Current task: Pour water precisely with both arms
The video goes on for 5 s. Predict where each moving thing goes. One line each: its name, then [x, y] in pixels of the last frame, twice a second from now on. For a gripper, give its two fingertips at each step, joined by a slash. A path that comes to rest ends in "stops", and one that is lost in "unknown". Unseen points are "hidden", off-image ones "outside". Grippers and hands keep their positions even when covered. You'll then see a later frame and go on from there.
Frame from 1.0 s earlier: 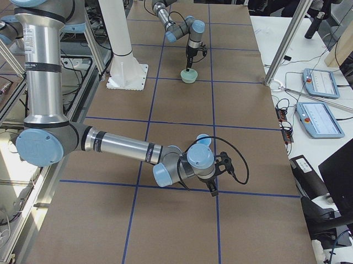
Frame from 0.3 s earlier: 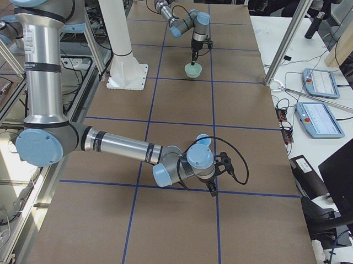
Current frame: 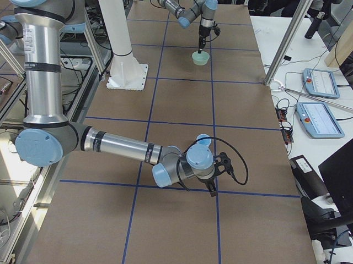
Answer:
pale green bowl: [201, 58] [199, 45] [196, 32] [195, 30] stops
robot's left gripper: [199, 55]/[199, 55] [201, 36]/[201, 36] [198, 26]/[198, 26] [195, 25]/[195, 25] [195, 24]/[194, 26] [202, 13]/[200, 16] outside/[205, 3] outside stops
robot's right gripper: [206, 172]/[213, 191] [204, 173]/[211, 191] [204, 171]/[211, 190] [204, 172]/[211, 190] [206, 170]/[212, 189] [208, 167]/[214, 186] [216, 155]/[220, 174] [216, 150]/[219, 167] [212, 154]/[214, 172] [209, 156]/[211, 174] [208, 155]/[210, 173]

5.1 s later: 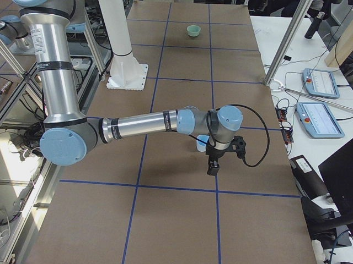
robot's right gripper: [208, 155]/[209, 173] [206, 157]/[207, 175] [206, 157]/[208, 175] [207, 158]/[208, 176] [206, 158]/[208, 176] [206, 158]/[207, 176] [206, 155]/[208, 173] [207, 151]/[209, 169] stops

